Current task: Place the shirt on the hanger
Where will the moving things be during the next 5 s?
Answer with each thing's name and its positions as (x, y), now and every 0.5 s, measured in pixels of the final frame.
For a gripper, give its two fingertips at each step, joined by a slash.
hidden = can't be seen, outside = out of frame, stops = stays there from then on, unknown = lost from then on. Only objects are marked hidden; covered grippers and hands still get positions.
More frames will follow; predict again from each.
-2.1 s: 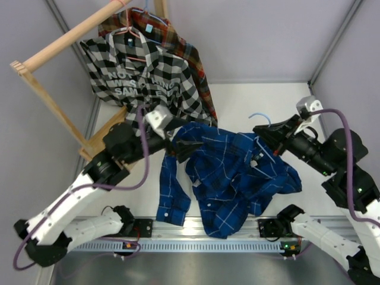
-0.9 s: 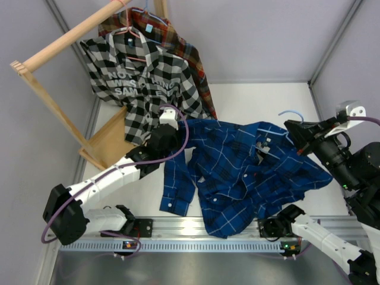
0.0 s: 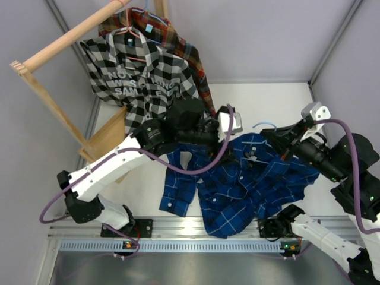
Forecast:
blue plaid shirt: (239, 179) (236, 181) (235, 180) (230, 181) (225, 184) (222, 185) (222, 184) (224, 183) (227, 173) (211, 162) (190, 102)
light blue hanger: (262, 153) (257, 157) (255, 156) (241, 154) (231, 158) (227, 159) (227, 158) (229, 152) (239, 135) (211, 114) (196, 46)
robot's left gripper: (235, 134)/(238, 161) (231, 146)/(229, 163) (232, 155)/(230, 162) (224, 153)/(224, 153) (214, 159)/(214, 160) (209, 159)/(209, 160) (209, 158)/(209, 159) (211, 148)/(210, 153) (191, 113)/(201, 135) (136, 140)/(158, 151) (133, 154)/(153, 165)
robot's right gripper: (261, 130)/(261, 130) (254, 136)/(254, 136) (250, 136)/(250, 135) (247, 151)/(260, 129) (260, 169)/(270, 148) (263, 174)/(268, 162) (262, 175)/(264, 167) (262, 169)/(262, 169) (270, 159)/(270, 159) (240, 142)/(240, 142) (230, 78)/(230, 78)

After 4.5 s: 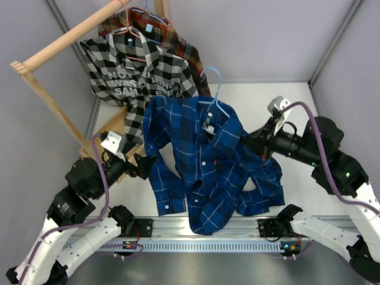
blue plaid shirt: (210, 161) (189, 98) (168, 97) (156, 116) (150, 124) (140, 118) (129, 119) stops
light blue hanger: (209, 113) (195, 41) (162, 42) (144, 67) (130, 78) (109, 67) (93, 64) (92, 65) stops
robot's left gripper: (137, 143)/(157, 154) (133, 153)/(152, 164) (119, 150)/(141, 154) (118, 150)/(140, 153) (116, 150)/(138, 153) (115, 150)/(137, 152) (114, 150)/(137, 153) (114, 150)/(137, 153) (114, 149)/(137, 148) (113, 149)/(135, 147) (110, 148)/(132, 144)
robot's right gripper: (239, 139)/(239, 139) (229, 75)/(229, 75) (200, 67)/(200, 67) (174, 101)/(174, 101) (159, 103)/(159, 103) (138, 95)/(138, 94) (118, 85)/(118, 85) (118, 87)/(118, 87) (120, 88)/(121, 87) (122, 93)/(134, 80) (174, 97)/(197, 81)

